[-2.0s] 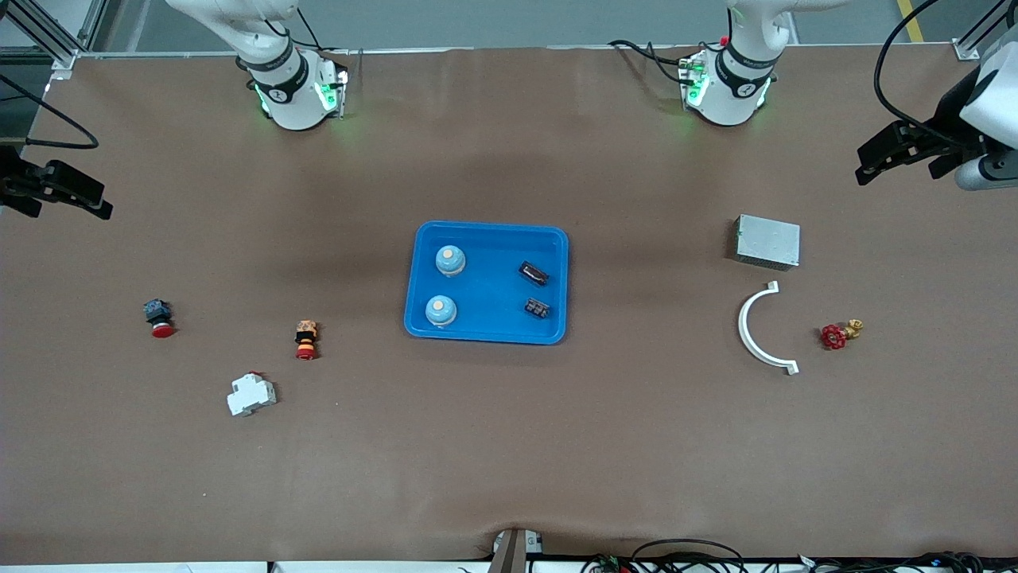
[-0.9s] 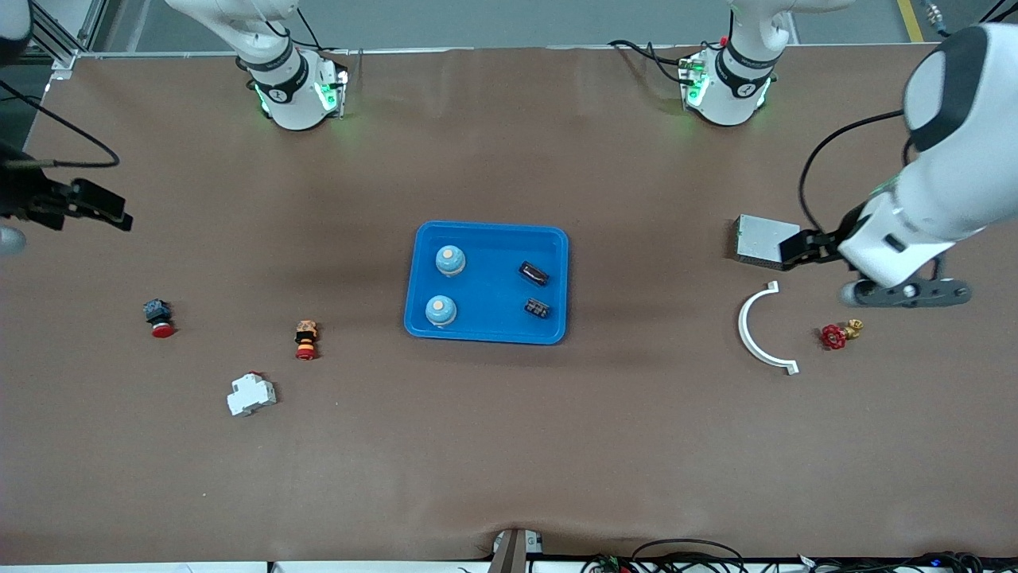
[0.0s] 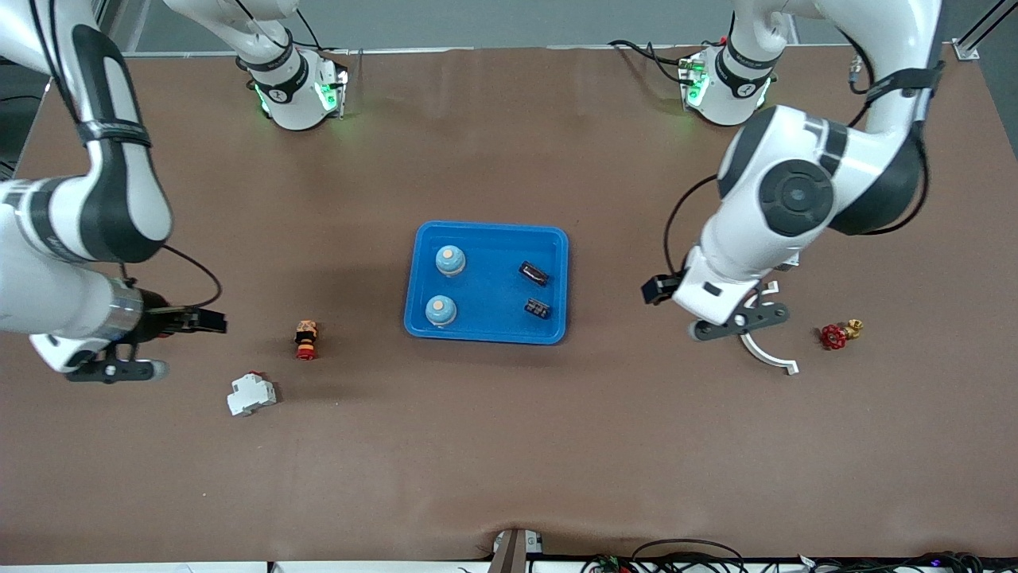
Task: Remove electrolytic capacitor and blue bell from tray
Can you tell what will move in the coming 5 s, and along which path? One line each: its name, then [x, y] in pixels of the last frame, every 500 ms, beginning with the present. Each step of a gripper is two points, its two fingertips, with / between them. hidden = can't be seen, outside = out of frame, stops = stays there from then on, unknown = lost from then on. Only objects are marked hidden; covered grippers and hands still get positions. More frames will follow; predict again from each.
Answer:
blue bell: [441, 310] [441, 310] [441, 310] [441, 310] [441, 310] [441, 310] [438, 312] [389, 312] [310, 289] [257, 287] [255, 297]
robot's left gripper: [654, 300]/[706, 288] [610, 303]/[654, 283] [593, 299]/[634, 276] [573, 296]/[610, 270] [539, 301]/[567, 272] [526, 289]/[547, 264] [533, 281]/[541, 270] [563, 279]/[572, 268] [582, 280]/[591, 268] [671, 287]/[680, 274] [694, 292]/[701, 280]
robot's right gripper: [178, 329]/[227, 328] [320, 300]/[368, 305] [384, 304]/[428, 306] [408, 307]/[449, 308] [416, 307]/[457, 307] [421, 308]/[460, 308] [426, 310]/[454, 310] [382, 310]/[413, 307] [290, 282]/[322, 274] [214, 289]/[245, 278] [240, 301]/[266, 291]

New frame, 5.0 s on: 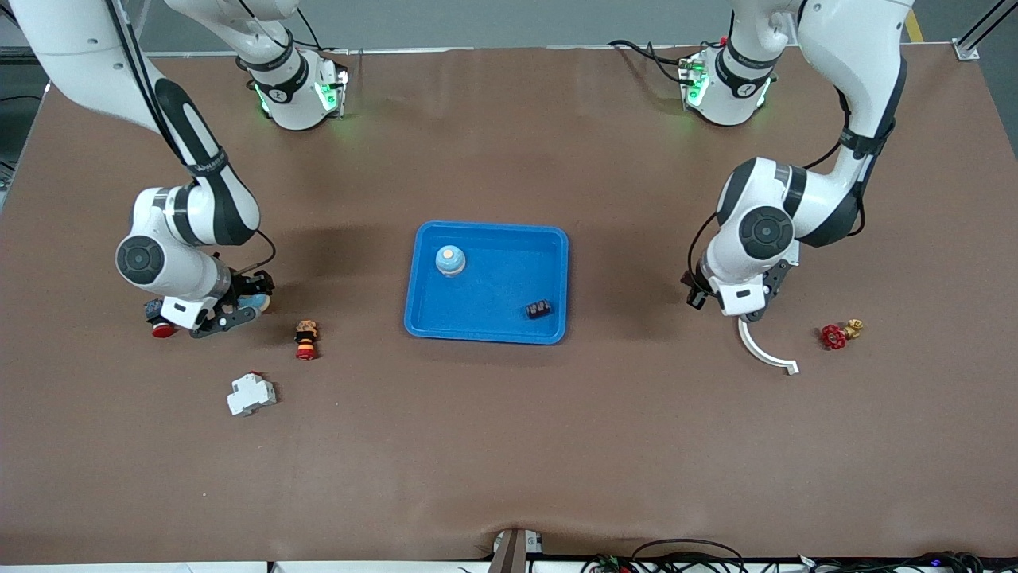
blue bell: [450, 259] [450, 259] [450, 259] [450, 259] [450, 259] [450, 259] [450, 259] [453, 262] [439, 263] [336, 276] [245, 305]
robot's left gripper: [695, 293]/[702, 280] [711, 307]/[719, 296] [711, 318]/[720, 307] [708, 336]/[733, 305] [673, 338]/[693, 303] [614, 339]/[624, 300] [578, 344]/[583, 303] [544, 333]/[546, 292] [545, 334]/[543, 294] [543, 333]/[541, 294] [540, 327]/[539, 292]
robot's right gripper: [240, 301]/[267, 291] [239, 303]/[272, 291] [223, 279]/[263, 270] [309, 254]/[354, 257] [398, 253]/[441, 261] [424, 262]/[464, 269] [427, 256]/[466, 263] [442, 257]/[477, 263] [440, 257]/[467, 262] [333, 262]/[366, 263] [159, 301]/[197, 292]

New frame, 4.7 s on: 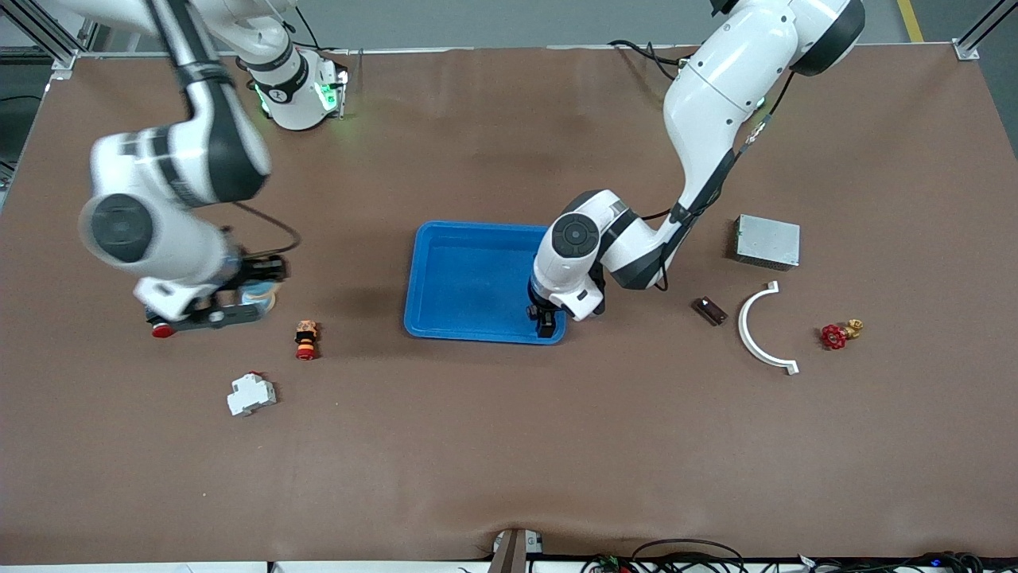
blue bell: [261, 288] [231, 320] [202, 352] [190, 373] [194, 378] stops
black electrolytic capacitor: [541, 317] hidden hidden hidden hidden hidden hidden [789, 322] stops
robot's left gripper: [540, 329]/[539, 290] [538, 323]/[537, 302] [557, 315]/[558, 300] [640, 316]/[644, 300] [735, 333]/[741, 317] [791, 334]/[798, 320] [795, 341]/[803, 329] [789, 332]/[797, 320] [785, 330]/[795, 316] [792, 341]/[816, 310] [780, 346]/[809, 315]
robot's right gripper: [244, 281]/[280, 276] [131, 327]/[169, 314] [147, 369]/[179, 355] [174, 376]/[203, 362] [179, 383]/[208, 370] [172, 386]/[209, 369] [180, 374]/[219, 356] [165, 316]/[212, 304] [145, 254]/[196, 244] [147, 212]/[198, 205] [131, 185]/[185, 179]

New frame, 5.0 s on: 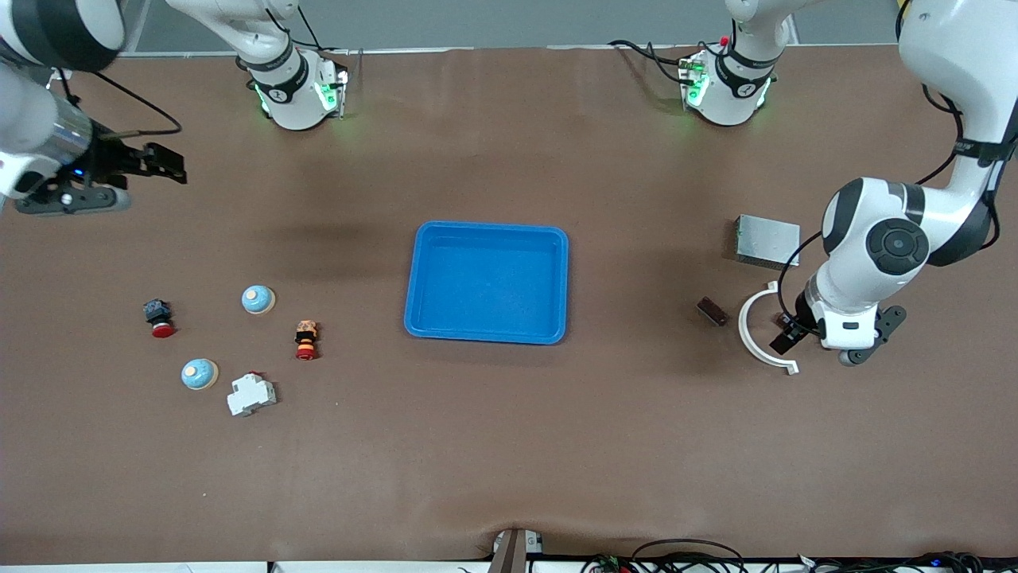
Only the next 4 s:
robot's left gripper: [780, 346]/[810, 315] [822, 346]/[872, 322] [888, 334]/[956, 322] [939, 313]/outside [951, 267]/outside [889, 206]/[961, 203] [867, 170]/[939, 170] [851, 168]/[919, 163] [853, 167]/[923, 163]
robot's right gripper: [128, 184]/[183, 178] [48, 173]/[113, 168] outside/[65, 188] [18, 212]/[87, 213] [18, 218]/[86, 219] [23, 240]/[90, 242] [10, 242]/[77, 245] stops

